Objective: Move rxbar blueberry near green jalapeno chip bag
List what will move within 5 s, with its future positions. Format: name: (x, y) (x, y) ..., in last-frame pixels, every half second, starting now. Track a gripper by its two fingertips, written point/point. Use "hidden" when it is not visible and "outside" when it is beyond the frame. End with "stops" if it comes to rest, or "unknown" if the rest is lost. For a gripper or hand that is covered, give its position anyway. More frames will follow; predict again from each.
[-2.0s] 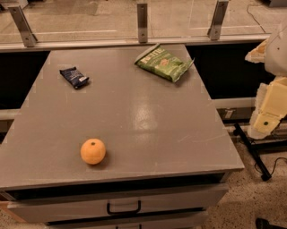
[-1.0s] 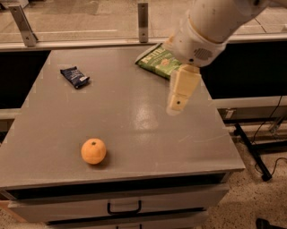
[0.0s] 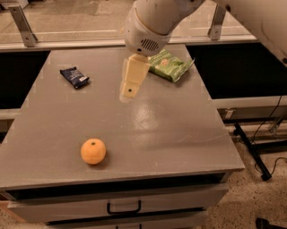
dark blue rxbar blueberry: (74, 77) (74, 77) (74, 77) (74, 77) (74, 77) (73, 79) (75, 77) (81, 66) (83, 59) (99, 53) (122, 50)
robot gripper with yellow fingers: (125, 99)/(122, 32) (96, 92)/(104, 37) (74, 90)/(88, 45) (63, 90)/(79, 54) (62, 88)/(78, 60) (64, 86)/(75, 70) (69, 82)/(76, 73) (76, 72)/(82, 62) (78, 66)/(84, 55) (93, 60)/(99, 49) (116, 56)/(122, 46)

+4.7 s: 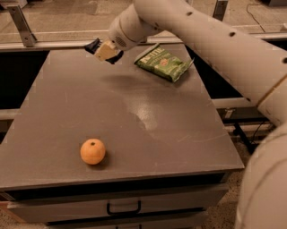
dark blue rxbar blueberry: (104, 51) (129, 49) (155, 52) (179, 60) (198, 74) (197, 79) (197, 85) stops
robot gripper with yellow fingers: (99, 58)/(104, 47) (123, 56)/(129, 45) (148, 59)/(154, 48) (171, 67)/(177, 56) (190, 80)/(196, 69) (191, 85)/(197, 74) (191, 89)/(197, 79) (183, 91)/(197, 72) (185, 86)/(203, 62) (195, 72)/(212, 53) (205, 60)/(223, 42)

